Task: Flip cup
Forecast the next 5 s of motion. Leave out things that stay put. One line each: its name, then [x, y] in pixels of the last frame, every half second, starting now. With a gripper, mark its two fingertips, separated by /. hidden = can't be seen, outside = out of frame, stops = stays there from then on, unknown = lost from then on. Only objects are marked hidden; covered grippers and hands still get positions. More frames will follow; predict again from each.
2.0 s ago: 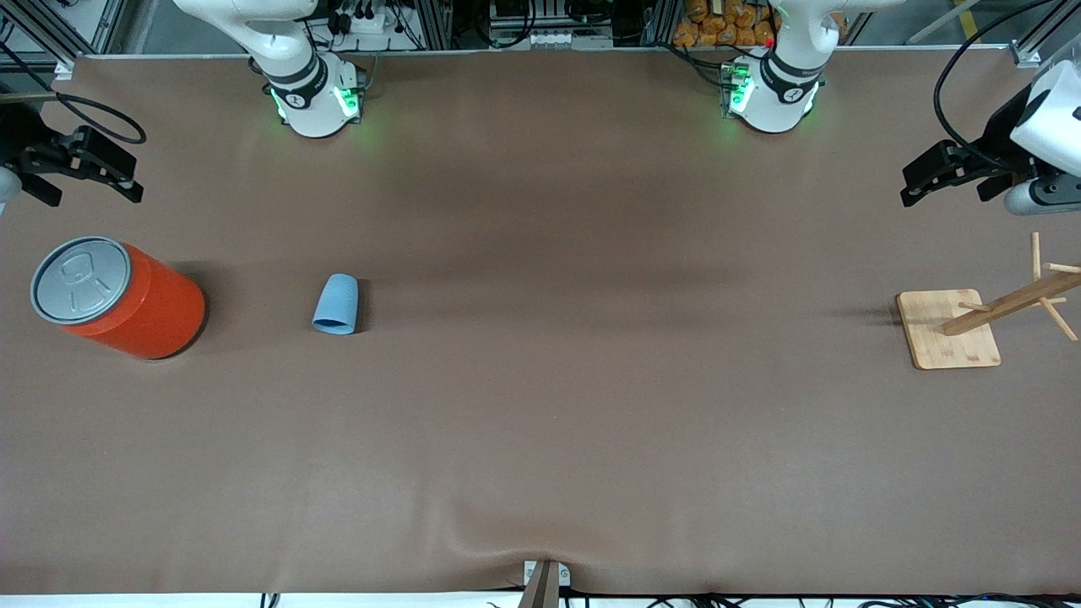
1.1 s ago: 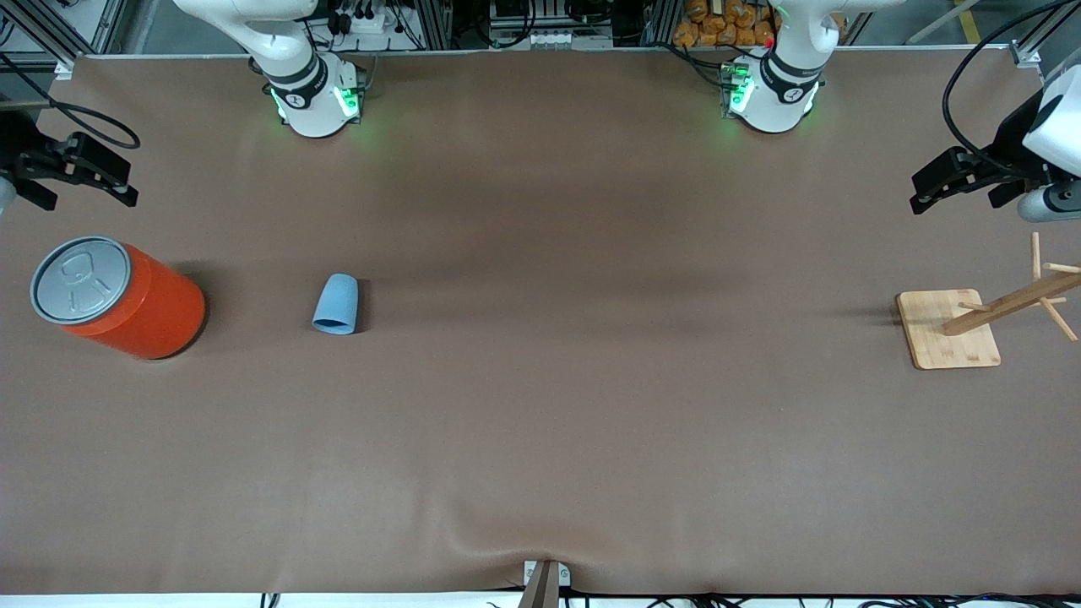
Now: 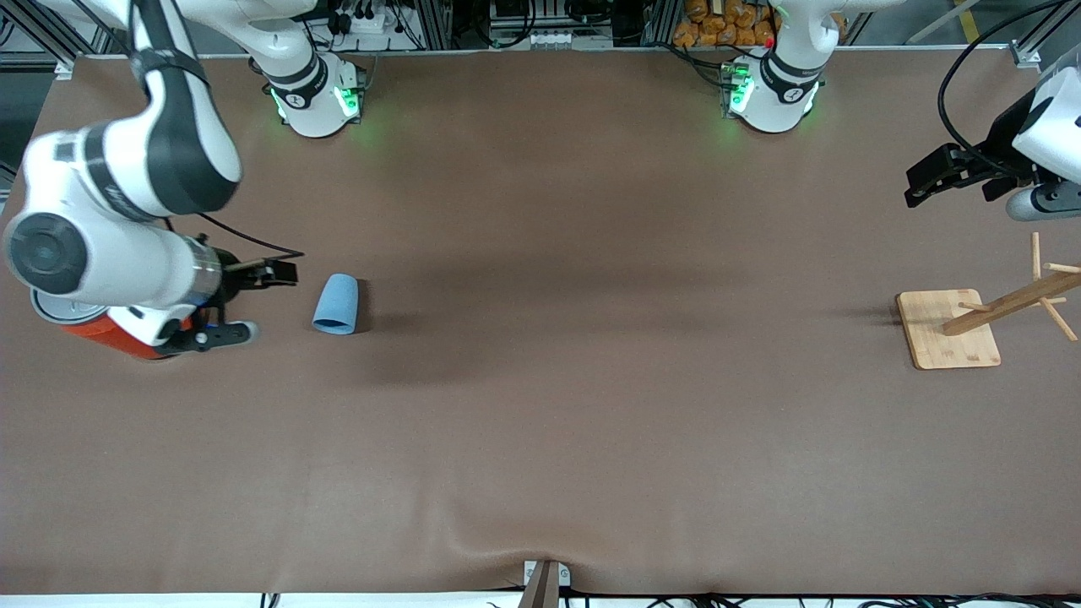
light blue cup: [336, 304] [336, 304] [338, 304] [340, 304] [361, 307] [414, 315] hidden [562, 297] [568, 296] stops
robot's left gripper: [910, 202]/[982, 195] [910, 202]/[981, 195] [909, 202]/[980, 195] [907, 202]/[978, 196] [907, 203]/[977, 196] [905, 203]/[976, 197] [905, 203]/[975, 197] [874, 217]/[938, 213] [799, 256]/[847, 254] [715, 281]/[754, 278] [699, 286]/[736, 285]
robot's right gripper: [235, 288]/[290, 279] [283, 298]/[330, 291] [303, 293]/[347, 286] [313, 304]/[356, 296] [320, 311]/[355, 304] [373, 323]/[411, 310] [524, 305]/[547, 274] [565, 308]/[570, 276] [569, 308]/[571, 277] [569, 310]/[572, 272] [559, 307]/[563, 267]

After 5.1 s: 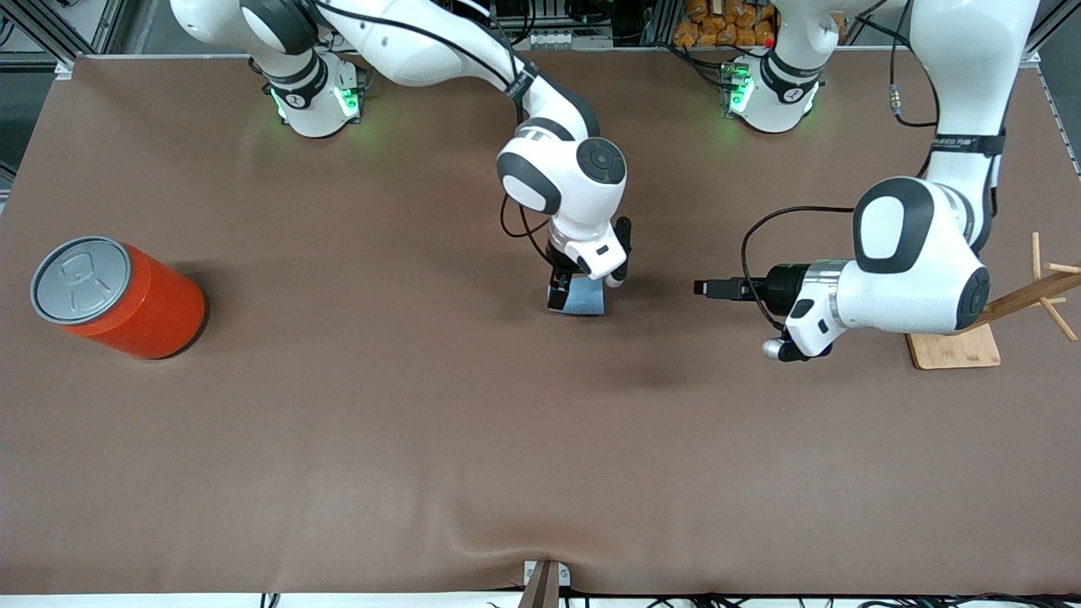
robot's left gripper: [695, 287]/[731, 286] [675, 291]/[704, 293] [658, 296]/[682, 301] [642, 290]/[662, 296] [625, 287]/[645, 293] [611, 288]/[630, 293] [600, 288]/[615, 292] [593, 288]/[607, 291] [584, 287]/[595, 289] [582, 292]/[585, 292] [589, 303]/[591, 303]
robot's right gripper: [553, 305]/[559, 265] [421, 346]/[454, 301] [262, 370]/[316, 330] [160, 332]/[223, 310] [82, 227]/[148, 237] [73, 196]/[137, 209] [72, 205]/[137, 218] stops

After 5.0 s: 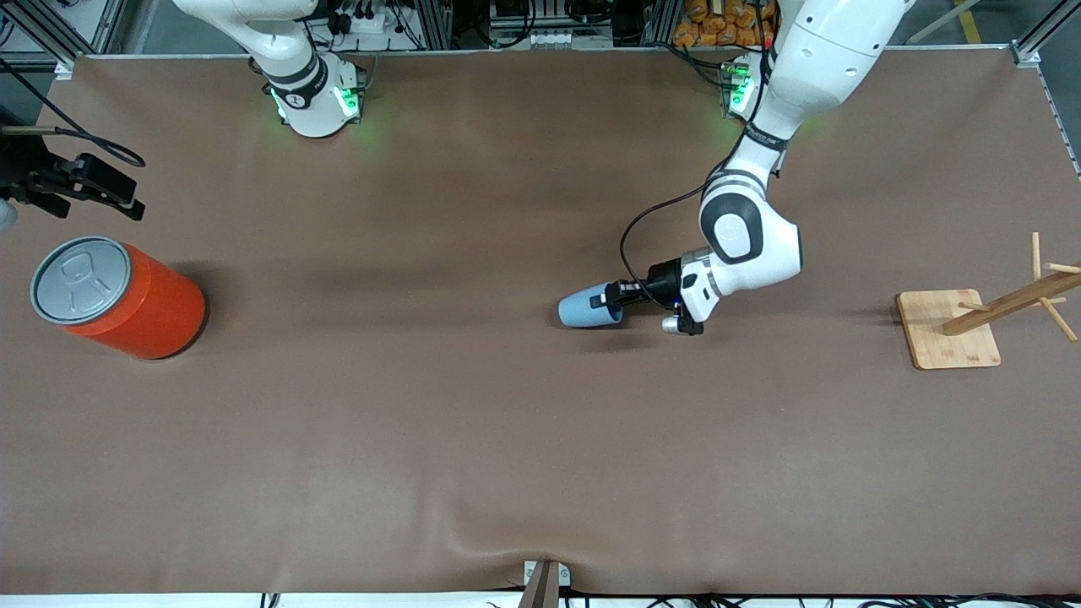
light blue cup: [589, 307] [644, 313] [706, 314] [753, 312] [764, 309] hidden hidden [819, 323] stops
robot's left gripper: [590, 303]/[591, 304] [641, 311]/[642, 311] [704, 309]/[706, 309] [743, 308]/[746, 308] [750, 305]/[753, 305] [774, 305]/[776, 305] [803, 322]/[806, 321] [804, 333]/[807, 332] [800, 338]/[833, 327] [822, 321]/[875, 305] [867, 280]/[933, 273]

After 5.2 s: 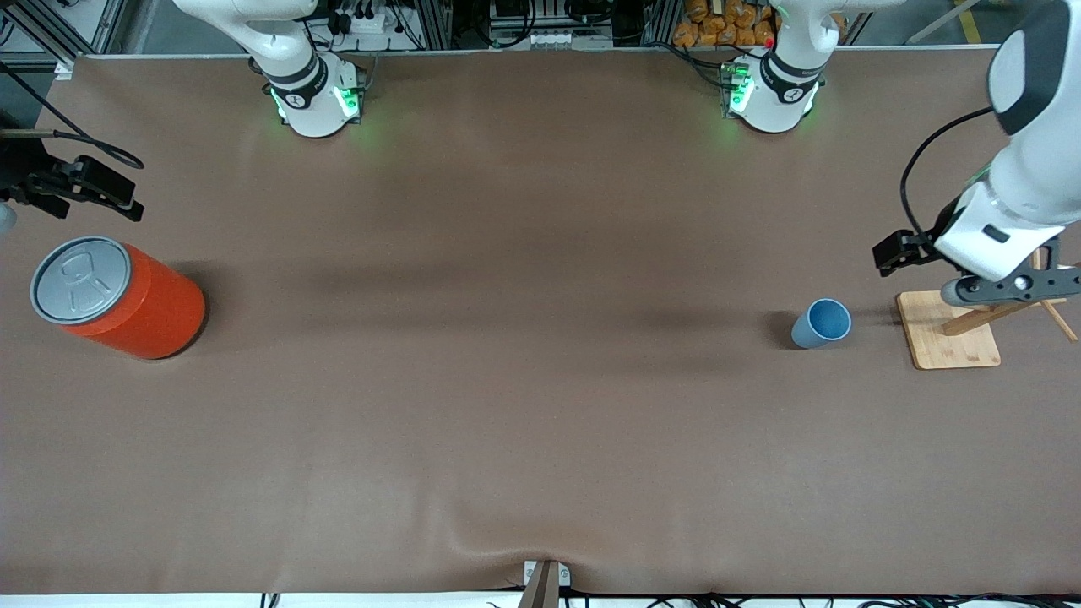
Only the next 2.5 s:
robot's left gripper: [885, 271]/[954, 265] [912, 261]/[985, 258] [919, 255]/[991, 252] [923, 251]/[995, 248] [921, 243]/[993, 240] [916, 235]/[987, 232]

